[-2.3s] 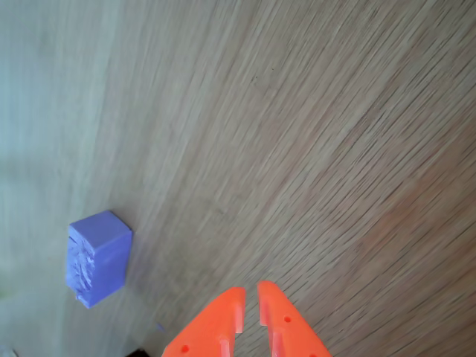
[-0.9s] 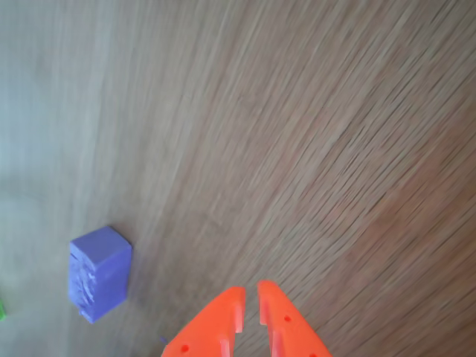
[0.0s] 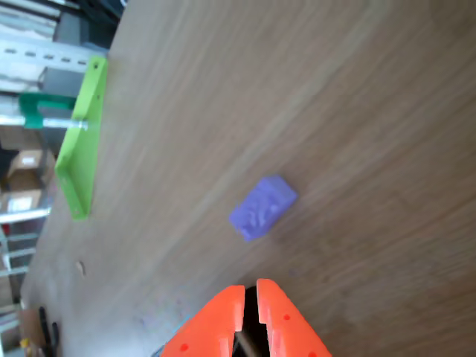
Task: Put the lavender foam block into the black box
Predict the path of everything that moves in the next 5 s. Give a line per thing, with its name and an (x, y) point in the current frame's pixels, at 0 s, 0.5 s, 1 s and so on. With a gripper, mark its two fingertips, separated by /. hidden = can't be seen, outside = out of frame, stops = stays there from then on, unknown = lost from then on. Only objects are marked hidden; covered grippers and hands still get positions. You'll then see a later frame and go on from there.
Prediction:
lavender foam block: (263, 208) (265, 203) (267, 198) (258, 192) (233, 185) (253, 111) (265, 124) (278, 137) (280, 151) (277, 166) (273, 178)
orange gripper: (240, 287)/(262, 280) (240, 287)/(262, 281) (240, 287)/(262, 281) (240, 287)/(263, 281) (241, 288)/(263, 281) (241, 289)/(263, 282) (241, 288)/(263, 282) (241, 288)/(263, 281) (233, 287)/(263, 281) (219, 285)/(263, 282) (182, 295)/(263, 282)

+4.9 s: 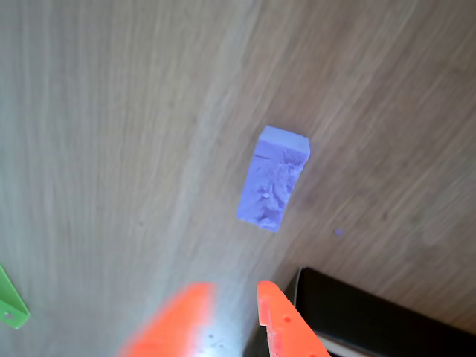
lavender foam block: (274, 178) (273, 178) (251, 182) (215, 190) (179, 198) (196, 224) (212, 250) (226, 271) (234, 286) stops
orange gripper: (208, 284)/(263, 282) (78, 336)/(263, 282) (26, 356)/(263, 282) (26, 356)/(263, 282) (26, 356)/(263, 283) (29, 356)/(264, 283) (32, 356)/(264, 283) (77, 335)/(268, 284) (185, 280)/(277, 289) stops

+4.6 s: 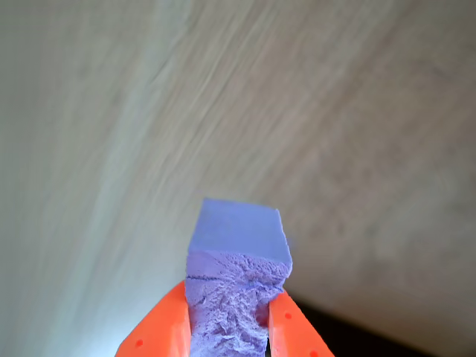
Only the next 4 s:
lavender foam block: (236, 288) (235, 289) (235, 290) (231, 244) (221, 130) hidden hidden hidden hidden
orange gripper: (187, 282)/(277, 290) (187, 283)/(276, 291) (187, 284)/(276, 292) (145, 293)/(272, 292) (39, 312)/(264, 288) (145, 299)/(263, 284) (240, 286)/(263, 280) stops

